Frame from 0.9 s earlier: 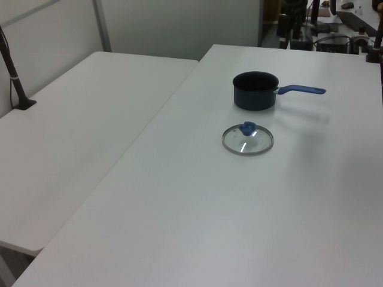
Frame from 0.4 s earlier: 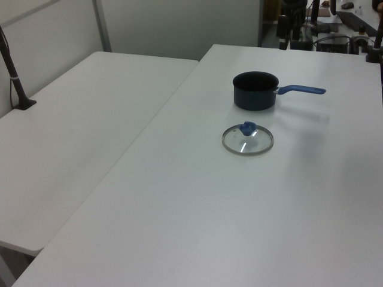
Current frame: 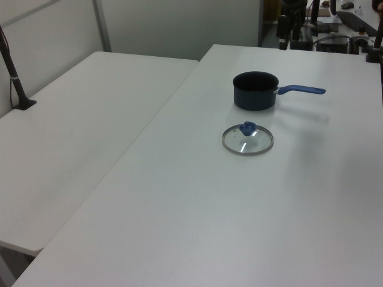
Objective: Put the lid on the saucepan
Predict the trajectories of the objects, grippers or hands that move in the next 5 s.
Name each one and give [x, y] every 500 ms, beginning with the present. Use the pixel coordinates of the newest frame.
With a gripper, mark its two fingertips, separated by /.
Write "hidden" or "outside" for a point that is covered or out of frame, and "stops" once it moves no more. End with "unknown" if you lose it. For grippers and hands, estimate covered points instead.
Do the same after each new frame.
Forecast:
glass lid with blue knob: [248, 138] [248, 138] [248, 138] [248, 138] [248, 138] [248, 138] [246, 138] [247, 121] [250, 98] [254, 79] [262, 71]
gripper: [295, 41]/[284, 50] [281, 60]/[269, 70] [270, 78]/[254, 86] [258, 107]/[240, 117] [258, 117]/[239, 127] [255, 126]/[239, 135] [253, 128]/[240, 135] [252, 113]/[239, 119] [259, 85]/[246, 91] [262, 69]/[247, 73] [271, 61]/[256, 65]

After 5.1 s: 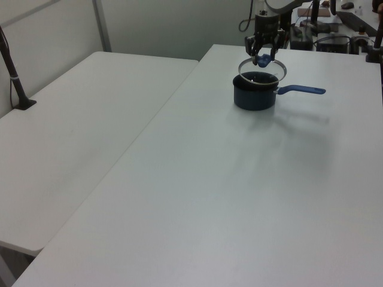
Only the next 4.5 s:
glass lid with blue knob: [263, 70] [264, 68] [262, 74] [260, 75] [260, 77] stops
gripper: [272, 61]/[257, 65] [274, 59]/[258, 63] [271, 66]/[256, 69] [269, 67]/[254, 69] [268, 69]/[253, 72] [267, 71]/[252, 74] [270, 70]/[248, 74] [267, 61]/[246, 65] [280, 38]/[261, 43] [287, 43]/[272, 51]

